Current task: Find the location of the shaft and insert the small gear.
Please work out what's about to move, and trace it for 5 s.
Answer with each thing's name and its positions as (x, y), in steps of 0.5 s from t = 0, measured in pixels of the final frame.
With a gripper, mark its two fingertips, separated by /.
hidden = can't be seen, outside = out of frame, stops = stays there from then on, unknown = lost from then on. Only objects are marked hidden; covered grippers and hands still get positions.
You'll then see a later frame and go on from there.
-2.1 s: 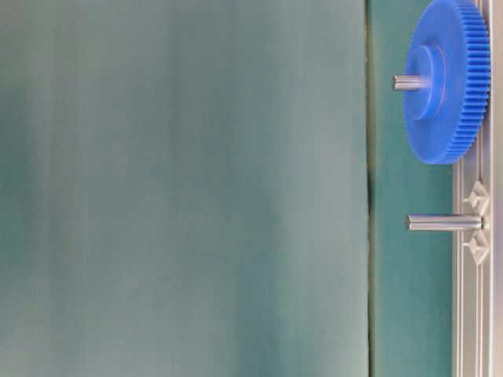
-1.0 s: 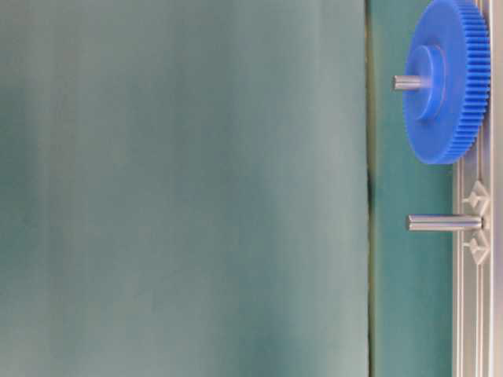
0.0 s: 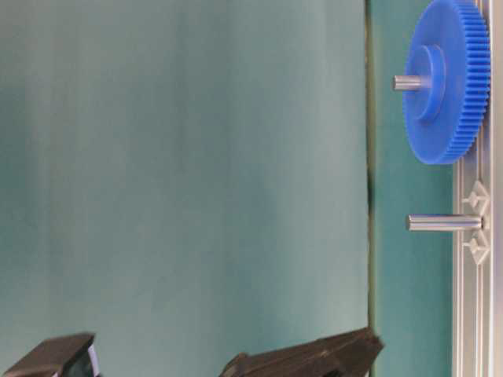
black robot gripper: (381, 344)/(371, 333) (423, 314)/(413, 304) (477, 303)/(469, 292) (495, 299)/(492, 289) (501, 296)/(501, 287) (501, 295)/(501, 286) (501, 298)/(501, 289) outside outside outside outside

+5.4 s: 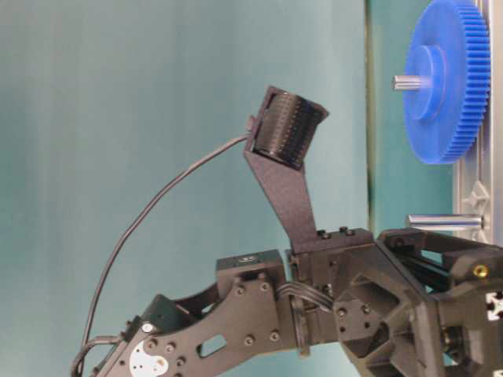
small blue gear: hidden hidden hidden hidden hidden hidden (486, 268) (438, 277) (373, 263) (345, 234) (371, 222)
black robot gripper: outside outside outside outside outside outside (494, 271)/(479, 258) (437, 280)/(420, 268) (366, 266)/(356, 258) (338, 236)/(332, 231) (367, 221)/(360, 218)

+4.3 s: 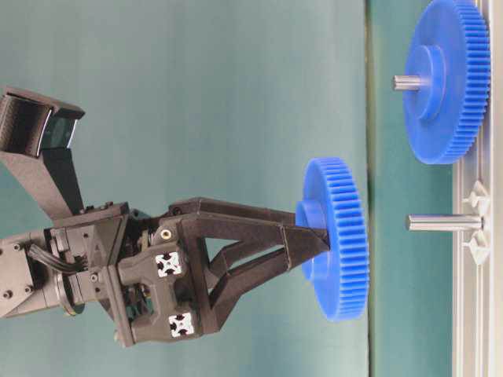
small blue gear: (335, 239) (361, 227) (382, 217) (397, 220) (406, 222) stops
black robot gripper: (328, 241)/(321, 236) (356, 227)/(349, 223) (379, 215)/(373, 212) (395, 216)/(388, 212) (405, 217)/(397, 213) (404, 221)/(396, 217) stops

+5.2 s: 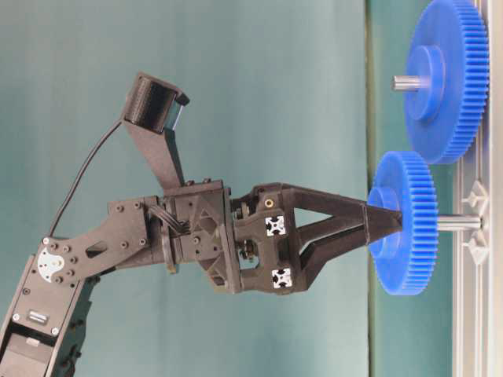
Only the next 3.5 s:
small blue gear: (404, 223) (442, 223) stops
black robot gripper: (402, 221)/(395, 218) (386, 214)/(377, 212) (355, 214)/(353, 211) (348, 220)/(348, 217) (342, 226)/(343, 223) (337, 232)/(338, 229) (334, 232)/(335, 229) (332, 233)/(334, 230)

